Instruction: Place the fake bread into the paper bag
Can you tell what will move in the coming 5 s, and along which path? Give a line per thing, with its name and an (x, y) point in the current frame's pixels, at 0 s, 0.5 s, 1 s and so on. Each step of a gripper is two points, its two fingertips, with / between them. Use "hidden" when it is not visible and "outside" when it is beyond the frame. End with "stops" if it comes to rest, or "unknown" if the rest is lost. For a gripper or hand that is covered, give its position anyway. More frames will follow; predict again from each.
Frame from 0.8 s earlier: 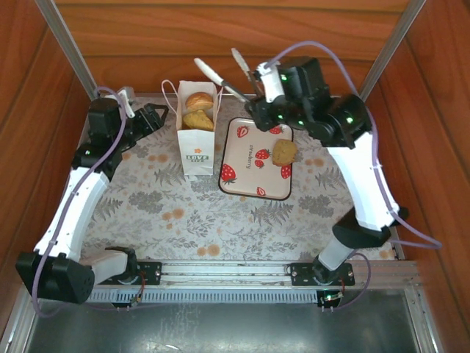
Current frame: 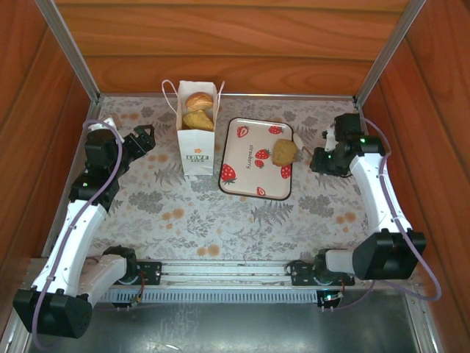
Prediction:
yellow bread slice: (284, 152) (284, 152) (282, 152) (291, 152) (289, 115) (244, 89) (206, 89) (195, 101) (192, 112) (191, 117) (191, 122)
white-tipped metal tongs: (305, 151) (303, 154) (303, 158) (310, 158) (311, 129) (273, 106) (237, 103) (222, 111) (225, 116) (241, 106) (256, 96)
robot's left gripper: (131, 138)/(152, 127) (132, 138)/(152, 127) (133, 139)/(153, 128) (134, 139)/(154, 128) (148, 124)/(165, 114) (167, 106)/(177, 101) (166, 107)/(170, 105) (165, 107)/(167, 106) (165, 107)/(167, 106) (162, 108)/(171, 104) (141, 115)/(158, 108)
robot's right gripper: (311, 166)/(321, 168) (305, 167)/(312, 170) (304, 169)/(309, 171) (310, 169)/(315, 172) (312, 147)/(317, 149) (287, 127)/(292, 127) (239, 126)/(245, 125) (232, 128)/(238, 128) (226, 136)/(232, 136) (229, 130)/(240, 128) (267, 122)/(278, 120)

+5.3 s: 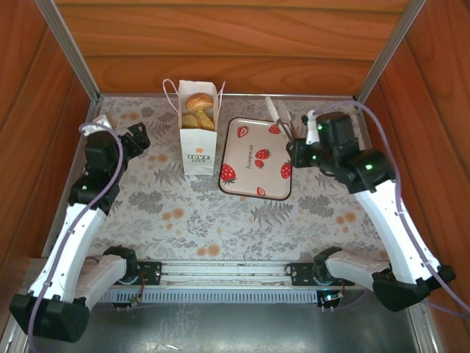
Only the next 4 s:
white-tipped metal tongs: (284, 124) (272, 152) (268, 167) (269, 174) (270, 179) stops
robot's left gripper: (121, 135)/(142, 124) (117, 162)/(136, 147) (115, 163)/(135, 147) (115, 163)/(135, 147) (114, 163)/(133, 147) (87, 159)/(114, 143) (98, 173)/(125, 164) (115, 166)/(141, 162) (122, 162)/(147, 160)
robot's right gripper: (287, 147)/(296, 147) (270, 170)/(277, 169) (266, 177)/(277, 175) (270, 194)/(282, 193) (269, 190)/(290, 189) (306, 153)/(335, 157) (311, 172)/(336, 177) (305, 155)/(329, 159) (304, 154)/(328, 157)

